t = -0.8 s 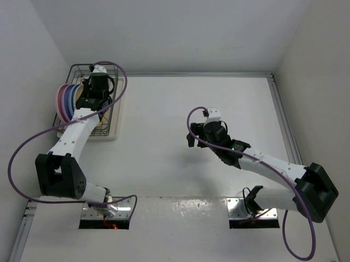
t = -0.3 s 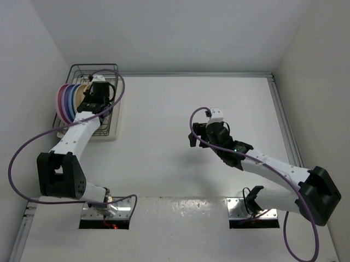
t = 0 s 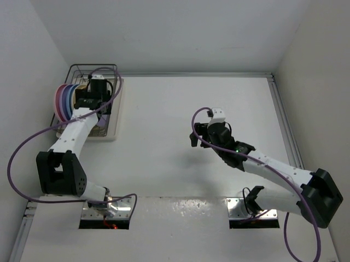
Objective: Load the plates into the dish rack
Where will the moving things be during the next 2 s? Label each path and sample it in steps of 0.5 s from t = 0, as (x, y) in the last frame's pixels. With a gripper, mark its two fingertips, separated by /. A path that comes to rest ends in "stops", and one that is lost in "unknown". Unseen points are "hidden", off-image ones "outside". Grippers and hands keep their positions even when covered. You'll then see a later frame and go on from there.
robot's left gripper: (80, 110)/(100, 110) (104, 107)/(122, 117) (113, 155)/(122, 170) stops
robot's right gripper: (191, 135)/(207, 133) (202, 135)/(221, 134) (222, 154)/(241, 158) (231, 160)/(250, 167) (230, 160)/(249, 167)

